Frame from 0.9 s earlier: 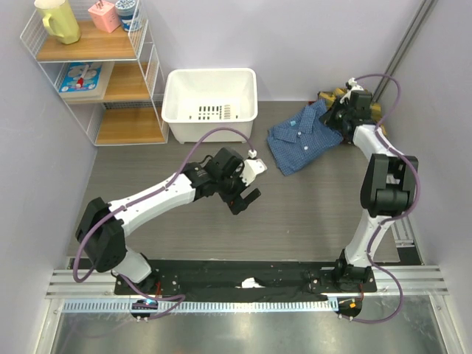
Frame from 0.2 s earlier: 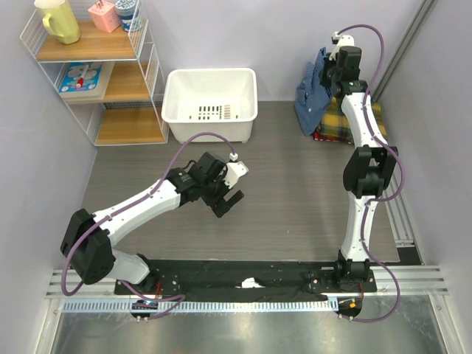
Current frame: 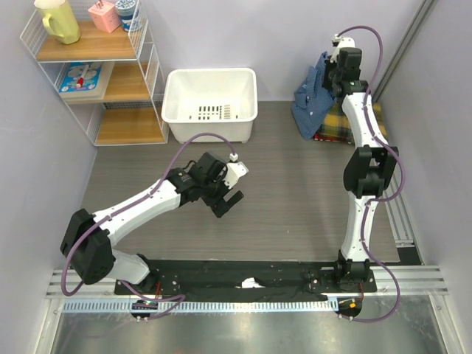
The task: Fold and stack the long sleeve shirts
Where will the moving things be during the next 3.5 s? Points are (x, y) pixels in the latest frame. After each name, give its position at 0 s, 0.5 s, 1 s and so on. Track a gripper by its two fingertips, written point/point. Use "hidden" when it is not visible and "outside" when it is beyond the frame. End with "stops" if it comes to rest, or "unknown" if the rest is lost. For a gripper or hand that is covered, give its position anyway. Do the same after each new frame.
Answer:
blue checked long sleeve shirt: (313, 98) (321, 84) (326, 83) (345, 91) (351, 102) (355, 108) (357, 113) (357, 114)
robot's left gripper: (212, 189)/(228, 210) (211, 189)/(227, 210) (210, 189)/(225, 210) (209, 193)/(224, 213) (209, 192)/(224, 213) (206, 194)/(221, 213) (192, 179)/(212, 191) (165, 155)/(189, 159)
robot's right gripper: (325, 78)/(325, 78) (330, 65)/(330, 65) (339, 61)/(339, 61) (368, 72)/(368, 73) (378, 94)/(379, 94) (370, 96)/(388, 102) (380, 74)/(405, 75) (349, 58)/(377, 55)

